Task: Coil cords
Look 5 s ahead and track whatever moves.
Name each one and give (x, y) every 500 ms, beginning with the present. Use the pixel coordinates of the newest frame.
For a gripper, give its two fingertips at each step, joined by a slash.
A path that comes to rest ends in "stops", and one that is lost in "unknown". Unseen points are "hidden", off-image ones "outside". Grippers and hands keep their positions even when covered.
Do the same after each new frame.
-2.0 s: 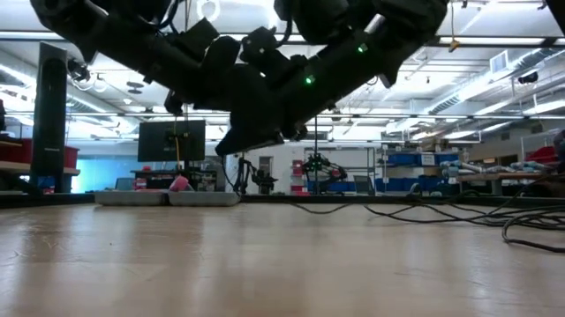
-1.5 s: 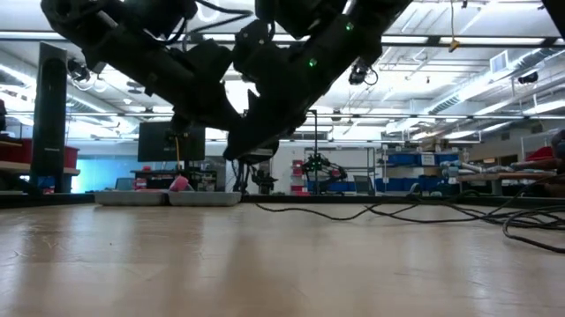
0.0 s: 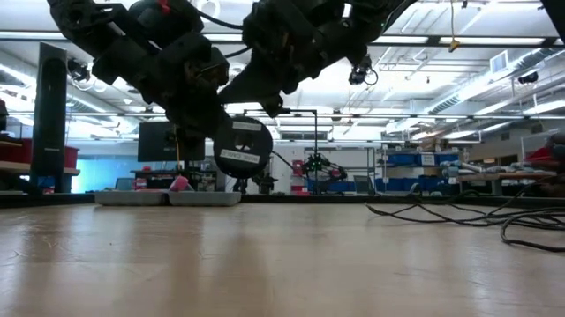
black spool with white labels: (243, 147) (241, 151) (240, 154) (240, 156) (269, 143) (305, 141) (312, 146) (285, 145) (273, 143) stops
robot's left gripper: (242, 140)/(242, 140) (242, 143)/(242, 143) (241, 142)/(241, 142) (231, 153)/(231, 153) (267, 112)/(267, 112) (311, 138)/(311, 138) (300, 136)/(300, 136) (277, 142)/(277, 142) (266, 133)/(266, 133) stops
robot's right gripper: (223, 100)/(223, 100) (278, 121)/(278, 121) (274, 124)/(274, 124) (281, 131)/(281, 131) (308, 180)/(308, 180) (338, 164)/(338, 164) (334, 166)/(336, 171) (348, 176)/(354, 187) (341, 173)/(348, 181) (323, 187)/(328, 191) (317, 179)/(322, 183)

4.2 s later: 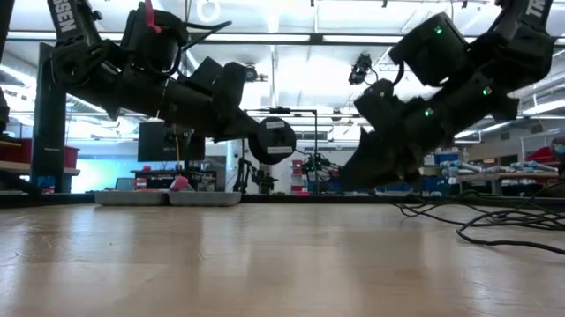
black spool with white labels: (272, 141) (272, 141) (272, 142) (273, 137) (272, 139) (270, 144) (270, 151) (269, 158) (270, 161) (265, 159) (249, 158)
long black cord: (472, 214) (472, 214) (472, 214) (471, 214) (472, 214) (470, 213) (465, 209) (460, 206) (458, 206) (458, 209) (456, 210)
robot's left gripper: (265, 131)/(265, 131) (264, 134)/(264, 134) (264, 134)/(264, 134) (266, 127)/(266, 127) (265, 130)/(265, 130) (263, 128)/(263, 128) (262, 139)/(262, 139) (267, 154)/(267, 154) (267, 152)/(267, 152) (261, 147)/(261, 147) (243, 149)/(243, 149)
robot's right gripper: (336, 186)/(343, 192) (323, 185)/(327, 187) (322, 185)/(326, 188) (325, 208)/(329, 209) (336, 207)/(336, 207) (302, 201)/(302, 201) (235, 171)/(235, 171) (242, 128)/(242, 128) (283, 127)/(283, 127) (307, 168)/(307, 168) (322, 202)/(327, 204)

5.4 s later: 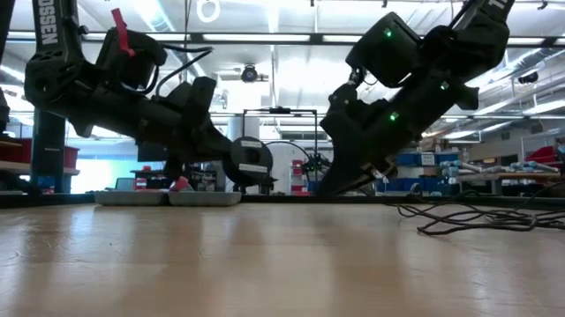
black spool with white labels: (248, 161) (242, 175) (242, 176) (242, 176) (242, 176) (242, 176) (253, 151) (258, 150) (259, 166) (256, 176) (249, 183)
long black cord: (456, 210) (455, 210) (455, 210) (451, 206) (451, 206) (451, 206) (451, 210) (449, 210) (446, 205) (444, 205) (443, 208)
robot's left gripper: (242, 153)/(242, 153) (238, 165)/(238, 165) (237, 165)/(237, 165) (237, 166)/(237, 166) (237, 166)/(237, 166) (237, 166)/(237, 166) (245, 146)/(245, 146) (254, 150)/(254, 150) (256, 165)/(256, 165) (258, 161)/(258, 161) (247, 173)/(247, 173)
robot's right gripper: (317, 194)/(322, 195) (316, 187)/(320, 187) (314, 185)/(322, 184) (312, 166)/(320, 165) (313, 165)/(316, 165) (313, 166)/(317, 165) (331, 191)/(331, 191) (242, 178)/(242, 178) (253, 141)/(253, 141) (293, 158)/(293, 158) (327, 197)/(329, 196)

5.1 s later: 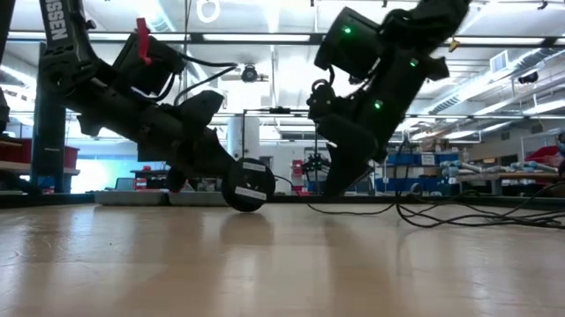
black spool with white labels: (248, 185) (252, 178) (260, 160) (261, 154) (258, 157) (250, 176) (246, 186) (246, 186) (248, 180) (235, 169) (223, 159)
robot's left gripper: (245, 175)/(245, 175) (248, 167)/(248, 167) (254, 154)/(254, 154) (255, 147)/(255, 147) (252, 148)/(252, 148) (248, 164)/(248, 164) (245, 173)/(245, 173) (245, 174)/(245, 174) (244, 174)/(244, 174) (226, 154)/(226, 154) (217, 151)/(217, 151)
robot's right gripper: (324, 201)/(327, 200) (321, 208)/(325, 206) (333, 214)/(336, 213) (327, 210)/(327, 210) (270, 215)/(270, 215) (227, 171)/(227, 171) (276, 167)/(276, 167) (307, 218)/(313, 216) (319, 219)/(325, 215) (315, 212)/(323, 209) (294, 187)/(302, 186)

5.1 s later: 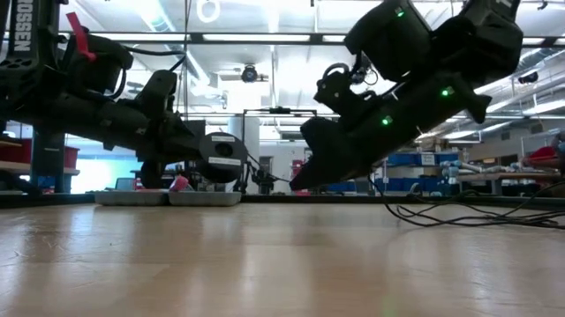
black spool with white labels: (221, 158) (233, 145) (246, 133) (270, 170) (263, 183) (260, 184) (258, 186) (252, 186) (246, 186) (247, 177) (261, 155)
robot's left gripper: (217, 151)/(217, 151) (217, 151)/(217, 151) (240, 128)/(240, 128) (267, 159)/(267, 159) (262, 172)/(262, 172) (259, 176)/(259, 176) (257, 174)/(257, 174) (243, 172)/(243, 172) (242, 172)/(242, 172) (243, 170)/(243, 170) (263, 133)/(263, 133)
robot's right gripper: (294, 187)/(302, 185) (301, 191)/(301, 191) (279, 189)/(279, 189) (256, 171)/(256, 171) (286, 158)/(286, 158) (316, 189)/(318, 188) (334, 208)/(342, 205) (341, 201)/(351, 200) (336, 193)/(343, 192) (337, 194)/(338, 194) (287, 206)/(287, 206)

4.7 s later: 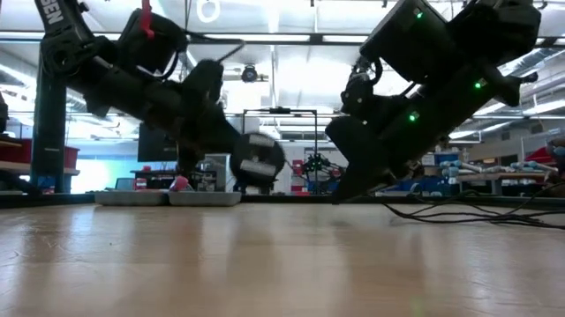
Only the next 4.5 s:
black spool with white labels: (257, 159) (263, 151) (248, 181) (245, 184) (241, 186) (250, 171) (266, 146) (266, 146) (262, 153) (259, 159)
robot's left gripper: (255, 150)/(255, 150) (262, 144)/(262, 144) (248, 171)/(248, 171) (244, 177)/(244, 177) (239, 183)/(239, 183) (240, 182)/(240, 182) (264, 144)/(264, 144) (269, 127)/(269, 127) (257, 137)/(257, 137) (252, 149)/(252, 149)
robot's right gripper: (334, 200)/(334, 200) (245, 181)/(245, 181) (239, 147)/(239, 147) (284, 169)/(286, 170) (310, 186)/(314, 186) (340, 205)/(341, 205) (309, 225)/(309, 225) (298, 220)/(298, 220) (245, 218)/(245, 218) (266, 217)/(268, 218)

